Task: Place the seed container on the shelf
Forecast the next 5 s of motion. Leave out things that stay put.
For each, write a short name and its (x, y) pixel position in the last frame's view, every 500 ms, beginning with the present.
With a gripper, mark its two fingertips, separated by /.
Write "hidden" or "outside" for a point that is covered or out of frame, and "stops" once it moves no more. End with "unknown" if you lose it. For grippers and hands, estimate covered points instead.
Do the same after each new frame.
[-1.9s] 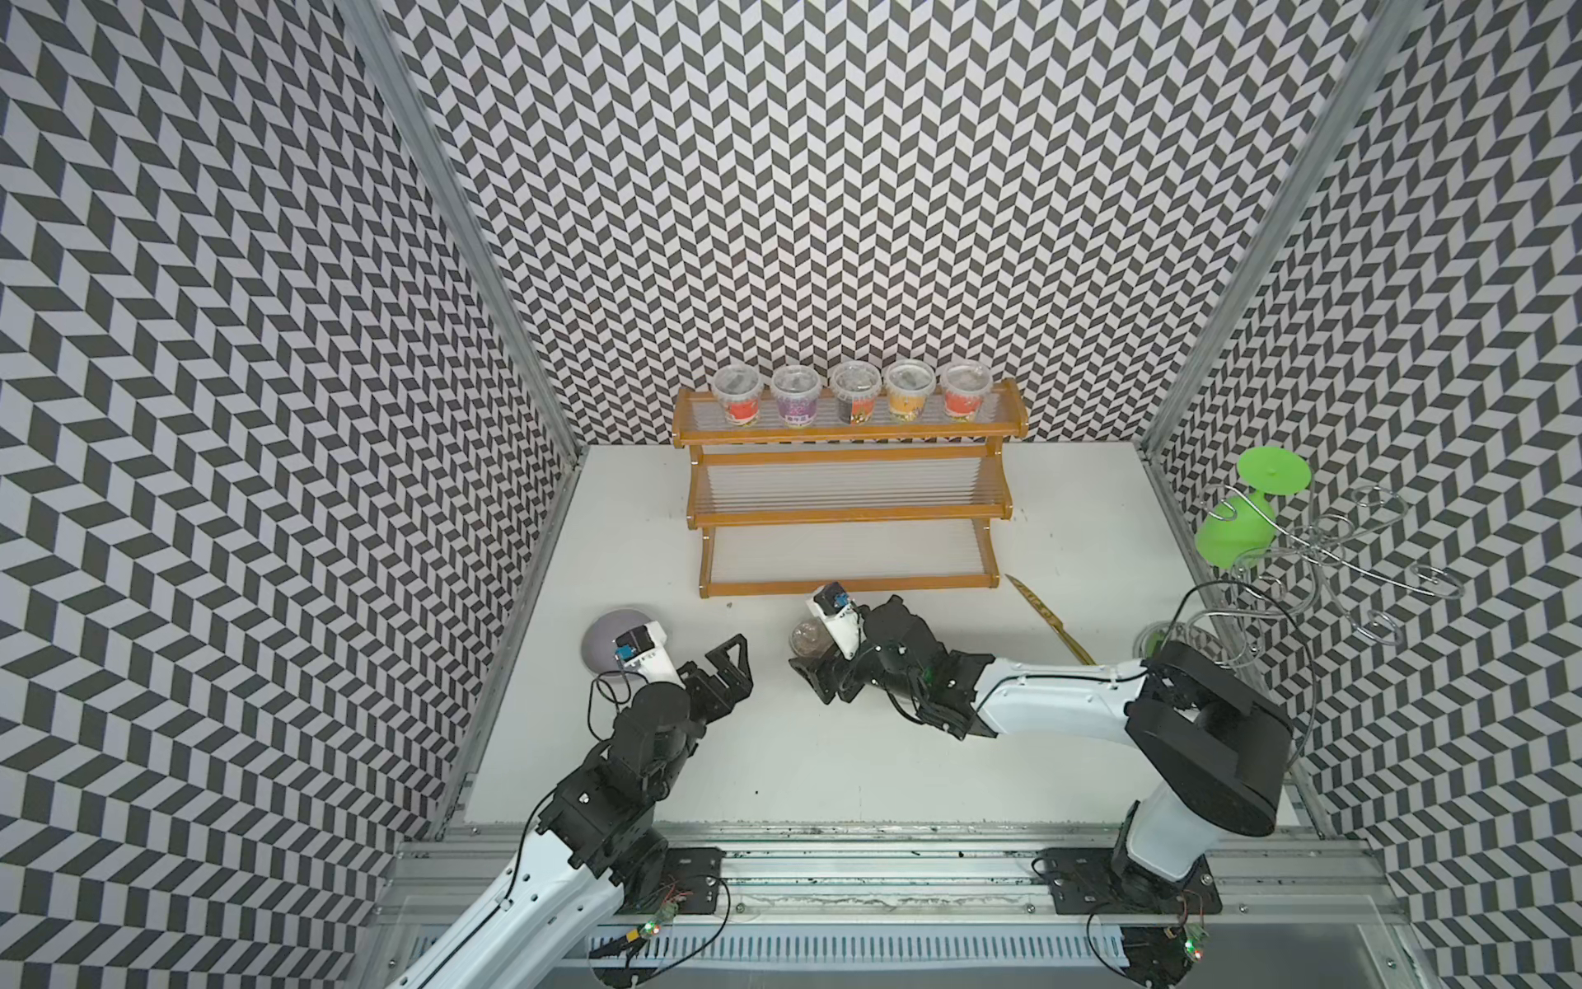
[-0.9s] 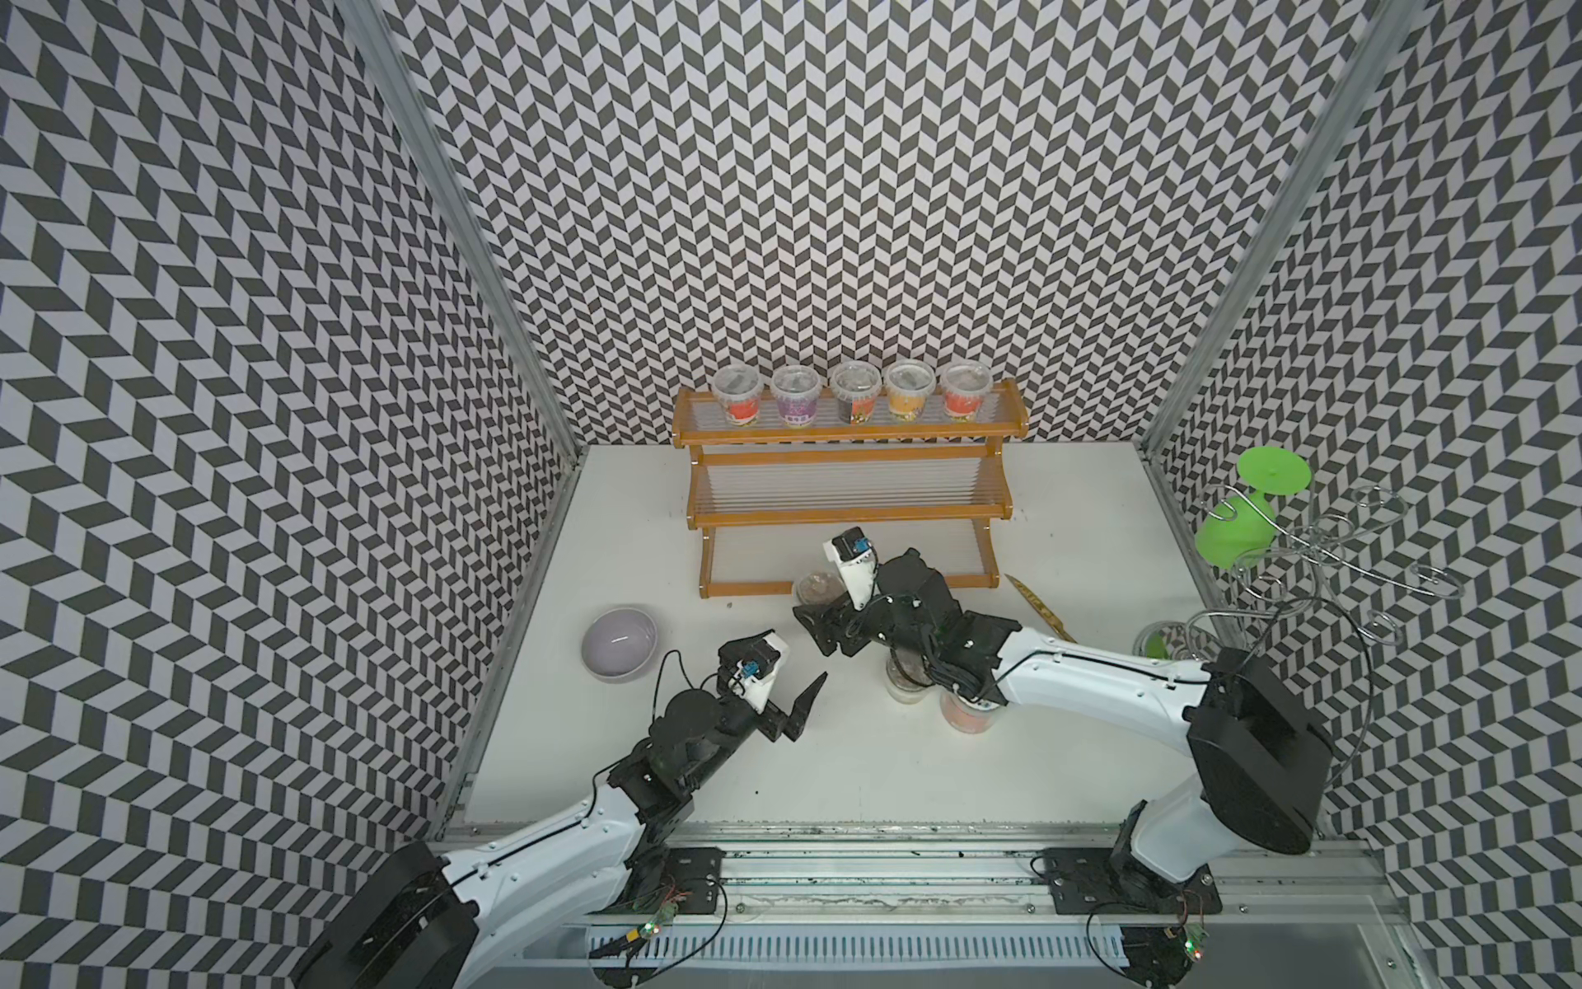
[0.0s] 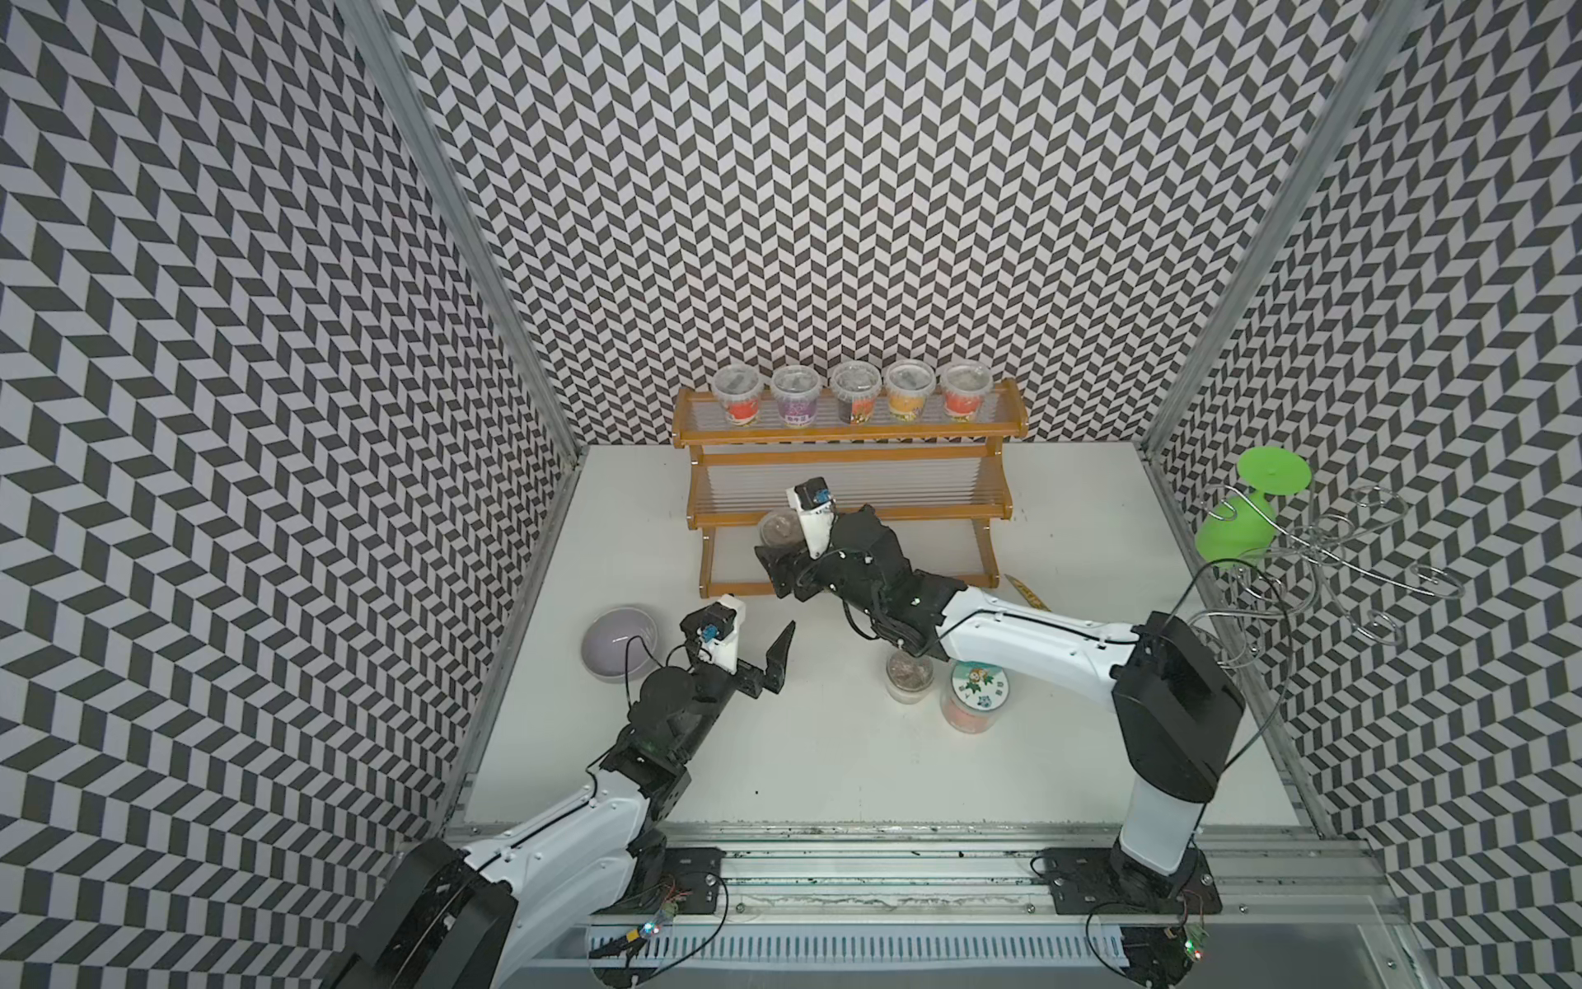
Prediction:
clear tub of greenish seeds: (781, 537) (764, 504) (754, 490) (754, 485) (754, 480) stops
robot's left gripper: (733, 597)/(792, 624) (721, 572)/(780, 592) (723, 560)/(781, 578) (719, 549)/(778, 565) (720, 546)/(778, 563) (720, 548)/(778, 565) (720, 549)/(779, 566) (721, 549)/(779, 567) (723, 547)/(781, 566) (734, 555)/(791, 579) (779, 599)/(828, 638)
robot's right gripper: (759, 547)/(806, 521) (740, 511)/(790, 487) (733, 489)/(786, 472) (738, 485)/(791, 473) (737, 467)/(790, 459) (740, 465)/(793, 458) (739, 465)/(794, 459) (737, 474)/(793, 466) (753, 494)/(813, 479) (817, 538)/(878, 517) (887, 573)/(947, 550)

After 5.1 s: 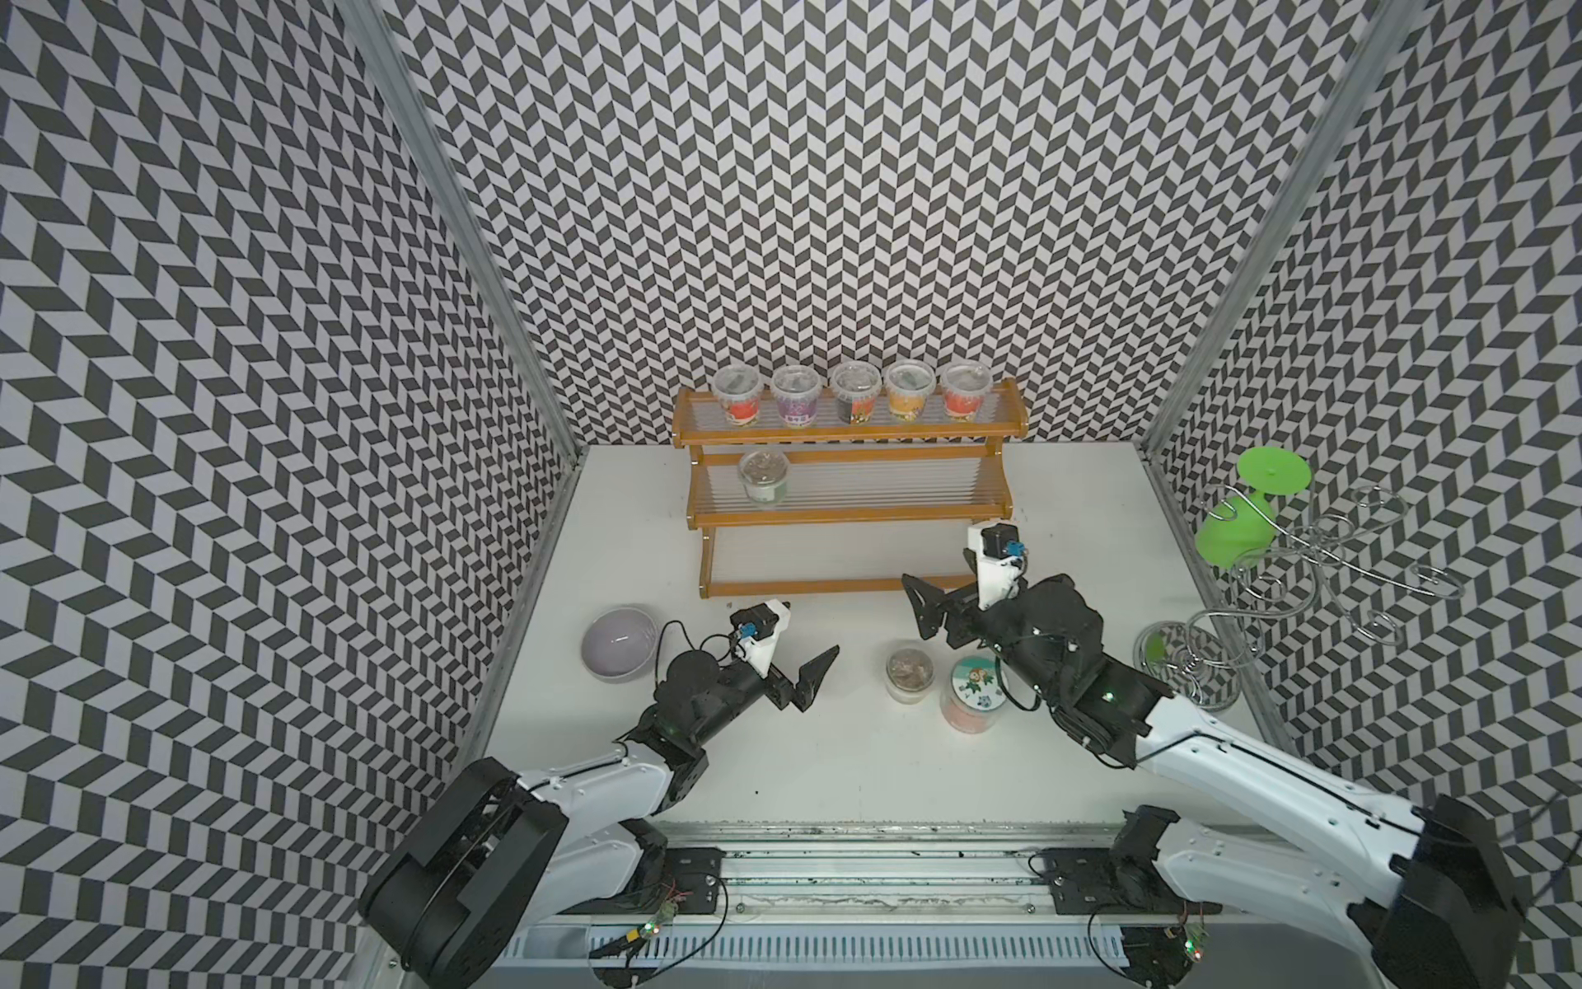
clear seed tub with yellow label: (907, 673) (907, 673) (907, 673) (907, 673) (907, 673) (907, 673) (909, 671) (910, 656) (911, 617) (915, 568) (908, 529)
robot's left gripper: (791, 607)/(837, 650) (856, 650)/(887, 709) (885, 653)/(916, 712) (888, 649)/(921, 703) (893, 652)/(924, 701) (895, 654)/(925, 700) (898, 652)/(926, 697) (895, 638)/(926, 682) (892, 601)/(928, 641) (899, 547)/(939, 581) (885, 518)/(927, 546)
robot's right gripper: (905, 576)/(964, 554) (951, 608)/(1001, 591) (949, 630)/(998, 621) (954, 653)/(1004, 645) (954, 655)/(1004, 647) (954, 653)/(1004, 645) (954, 651)/(1005, 643) (956, 648)/(1007, 639) (962, 642)/(1013, 634) stops

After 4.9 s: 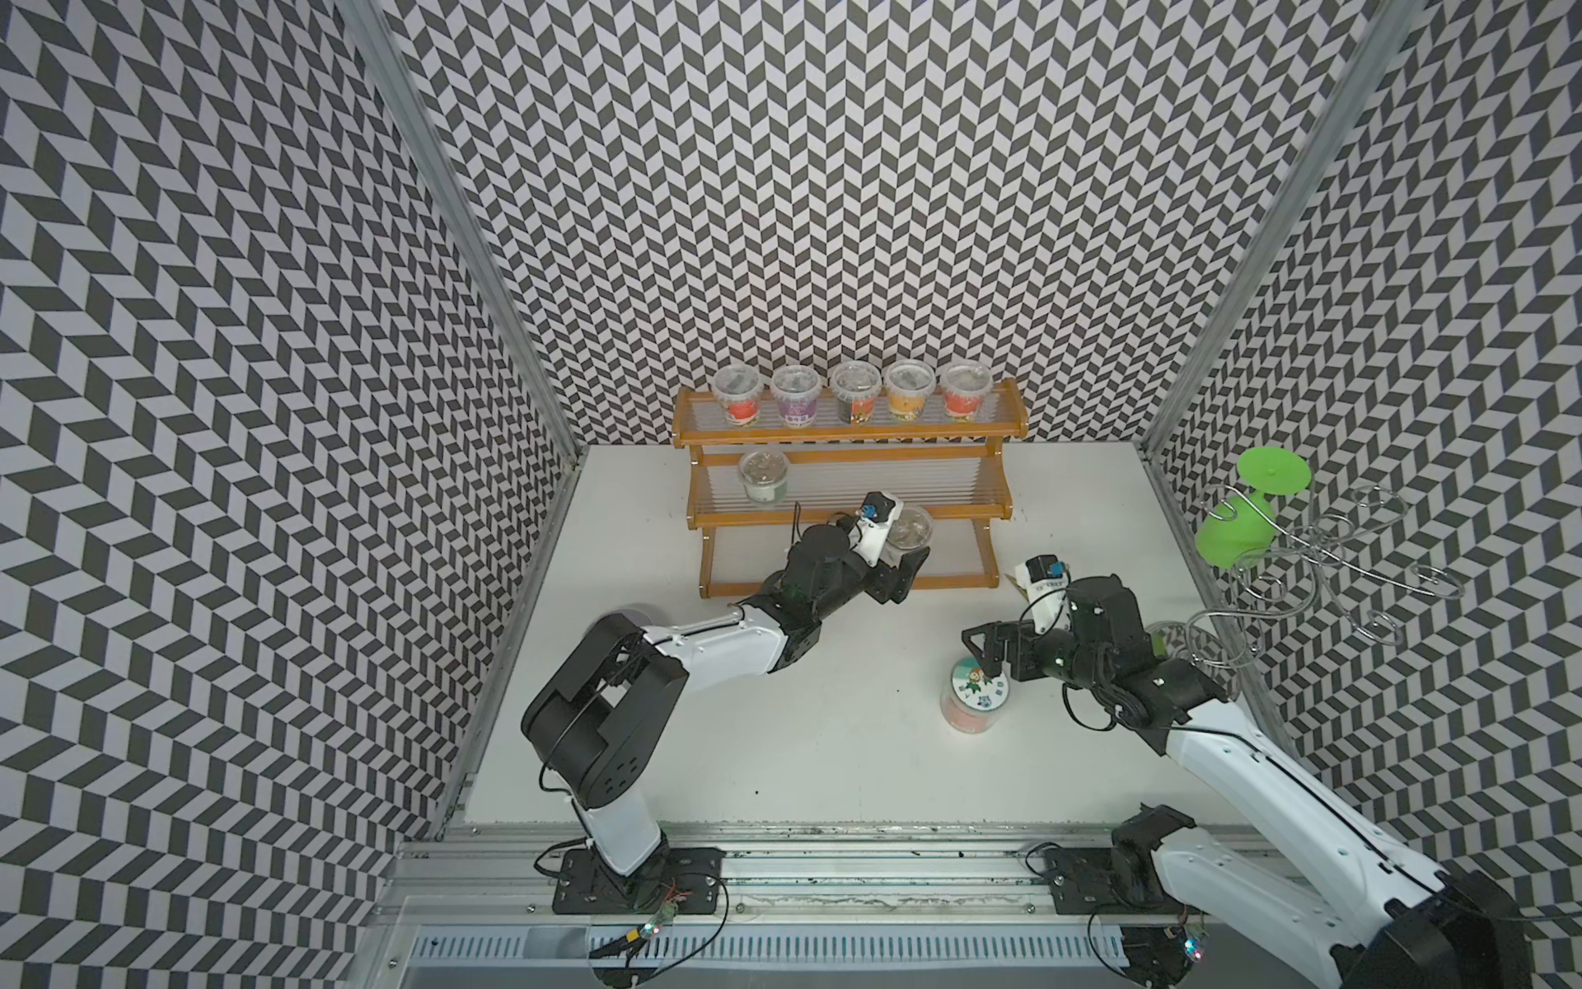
clear seed tub with yellow label: (907, 532) (910, 519) (897, 522) (892, 527) (892, 566) (858, 705) (860, 710) (861, 710) (866, 701) (882, 658) (885, 613)
robot's left gripper: (886, 522)/(928, 551) (883, 504)/(928, 529) (877, 494)/(921, 517) (874, 504)/(916, 527) (872, 493)/(915, 516) (849, 530)/(892, 552) (765, 609)/(816, 624) (737, 624)/(792, 635) (741, 627)/(796, 639) (763, 615)/(819, 647) (814, 616)/(855, 678)
robot's right gripper: (963, 636)/(1016, 629) (958, 634)/(1008, 625) (944, 612)/(991, 604) (935, 594)/(982, 590) (930, 547)/(972, 551) (911, 596)/(946, 589) (852, 716)/(889, 675) (843, 725)/(879, 685) (845, 716)/(876, 684) (873, 657)/(899, 643) (893, 603)/(901, 605)

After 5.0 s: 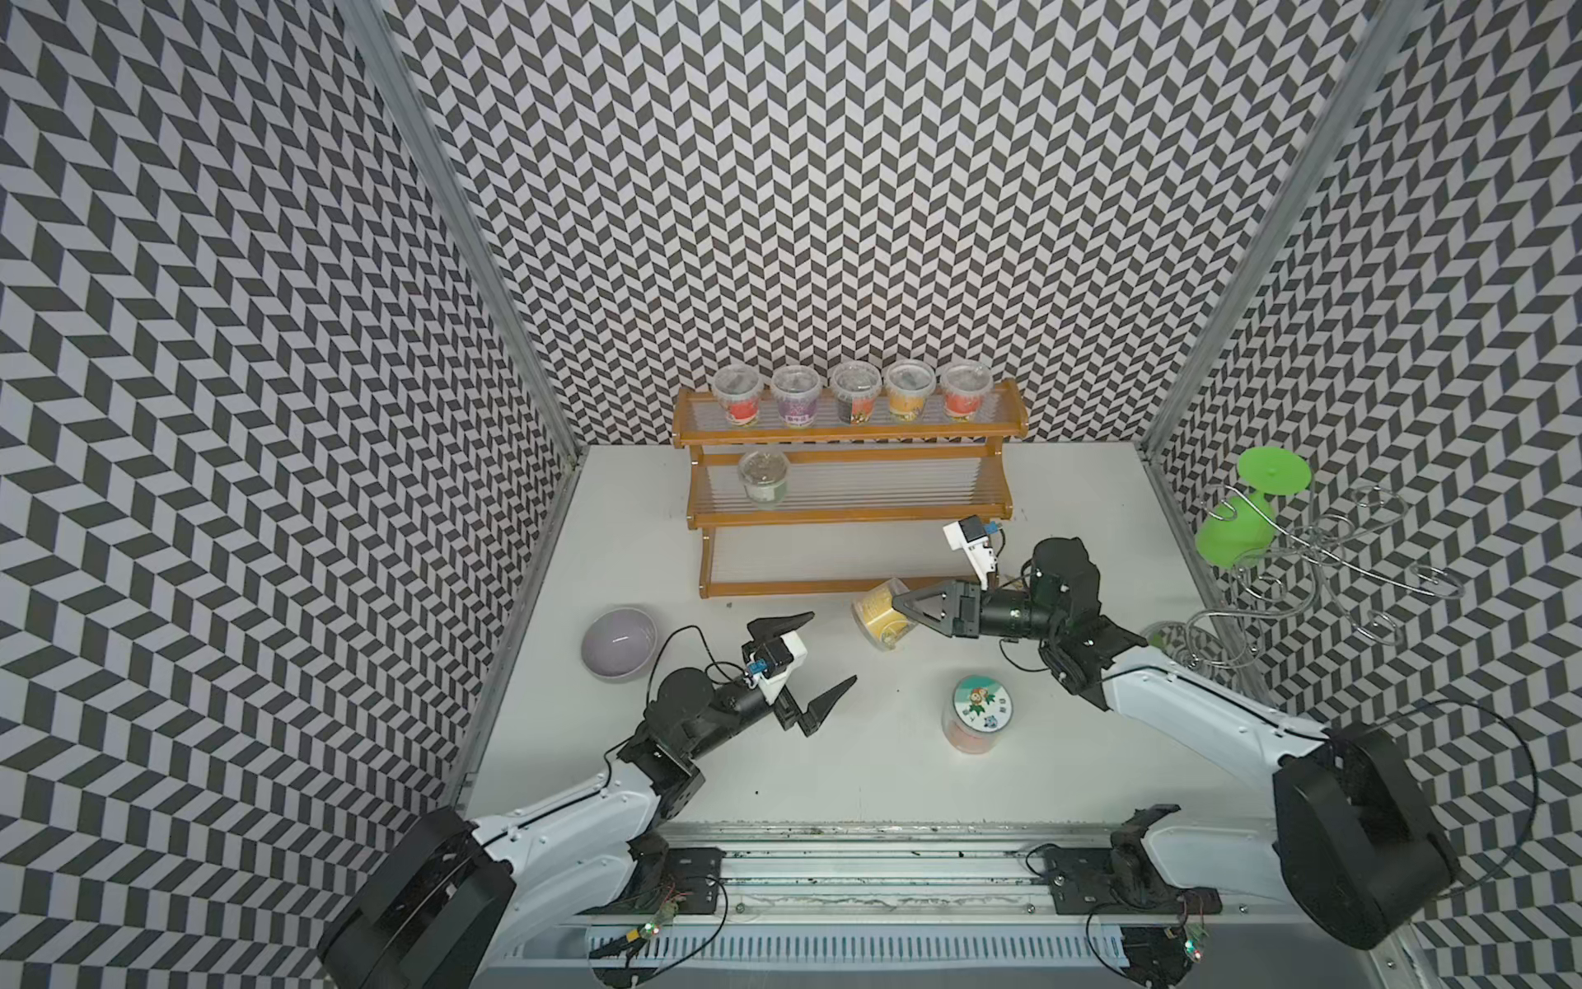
clear seed tub with yellow label: (885, 613) (895, 623) (872, 637) (849, 651) (826, 665) (836, 667) (849, 651) (874, 612) (890, 591) stops
robot's left gripper: (814, 616)/(855, 678) (851, 589)/(891, 654) (854, 589)/(889, 634) (800, 625)/(846, 661) (743, 625)/(788, 622) (737, 631)/(783, 628) (740, 626)/(787, 628) (791, 598)/(833, 650) (858, 572)/(891, 635) (880, 562)/(911, 618) (889, 560)/(917, 611)
robot's right gripper: (893, 603)/(901, 605) (898, 592)/(897, 598) (893, 607)/(897, 615) (878, 658)/(908, 639) (828, 696)/(845, 637) (816, 688)/(825, 635) (827, 683)/(837, 651) (871, 601)/(878, 593) (877, 592)/(878, 598) stops

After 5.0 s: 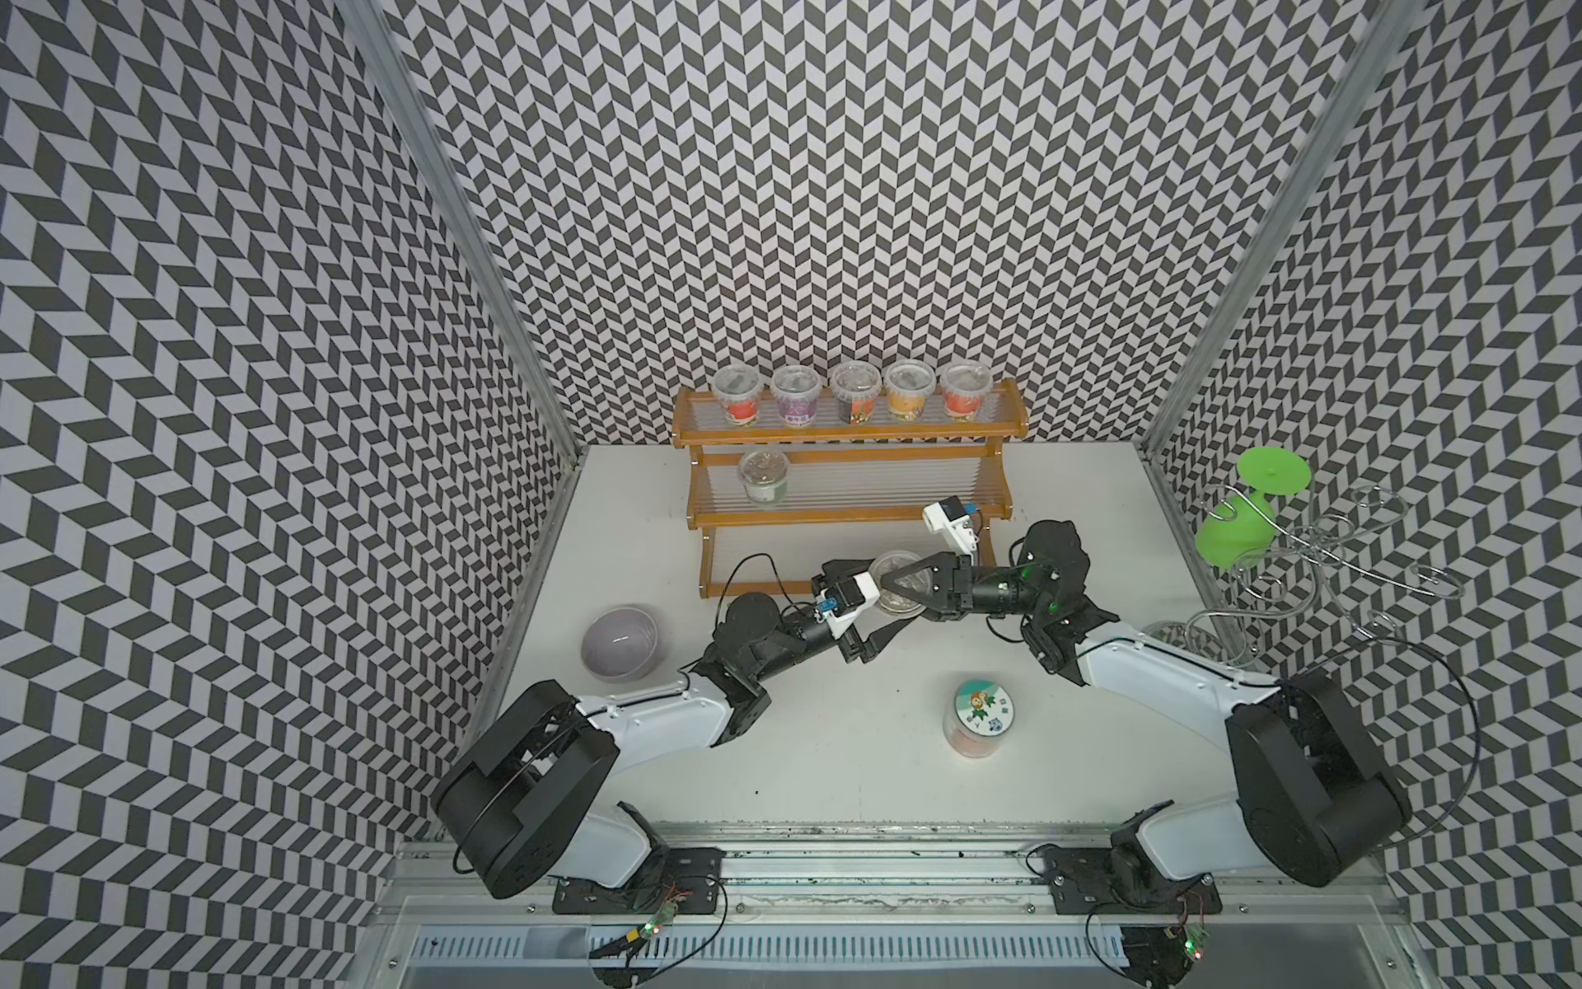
clear seed tub with yellow label: (897, 584) (897, 582) (895, 571) (885, 537) (890, 494) (892, 477) stops
robot's left gripper: (889, 560)/(917, 611) (889, 561)/(916, 608) (886, 558)/(914, 600) (872, 522)/(906, 555) (875, 481)/(911, 505) (875, 471)/(912, 489) (874, 464)/(916, 482) (864, 475)/(918, 499) (860, 508)/(916, 541) (811, 579)/(869, 619) (777, 614)/(832, 645)
robot's right gripper: (882, 583)/(880, 593) (882, 583)/(880, 593) (901, 562)/(908, 575) (944, 535)/(963, 547) (962, 543)/(990, 549) (963, 551)/(993, 554) (964, 554)/(996, 555) (966, 553)/(1001, 553) (969, 554)/(1007, 555) (971, 612)/(1017, 616) (983, 639)/(1026, 651)

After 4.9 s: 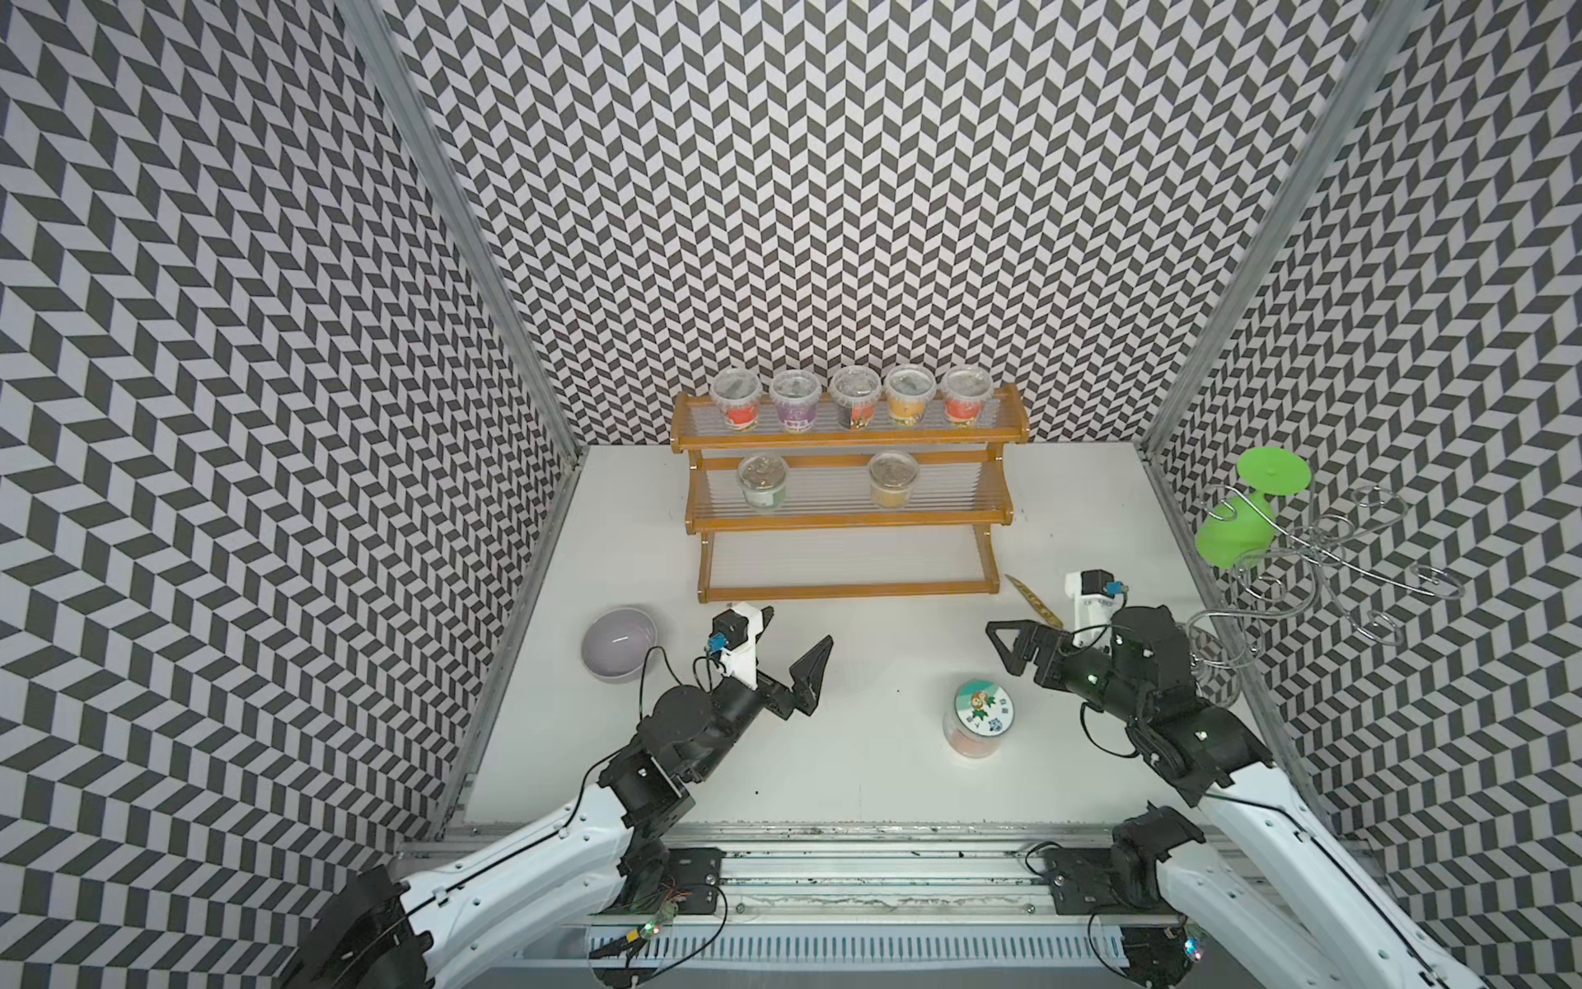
pink jar with colourful lid: (979, 717) (976, 719) (966, 717) (947, 700) (910, 628) (878, 573) (863, 561) (856, 554) stops
robot's left gripper: (773, 610)/(830, 639) (809, 656)/(852, 695) (825, 662)/(867, 702) (808, 655)/(856, 688) (765, 645)/(816, 653) (766, 626)/(817, 631) (755, 636)/(806, 635) (755, 640)/(805, 638) (755, 639)/(806, 638) (719, 602)/(775, 601) (611, 567)/(678, 546)
robot's right gripper: (988, 628)/(1034, 639) (959, 696)/(1012, 704) (940, 721)/(1001, 720) (922, 706)/(977, 698) (886, 628)/(936, 627) (849, 575)/(897, 575) (838, 558)/(887, 559) (831, 551)/(884, 553) (828, 560)/(882, 559) (953, 572)/(1020, 567) (1048, 561)/(1121, 573)

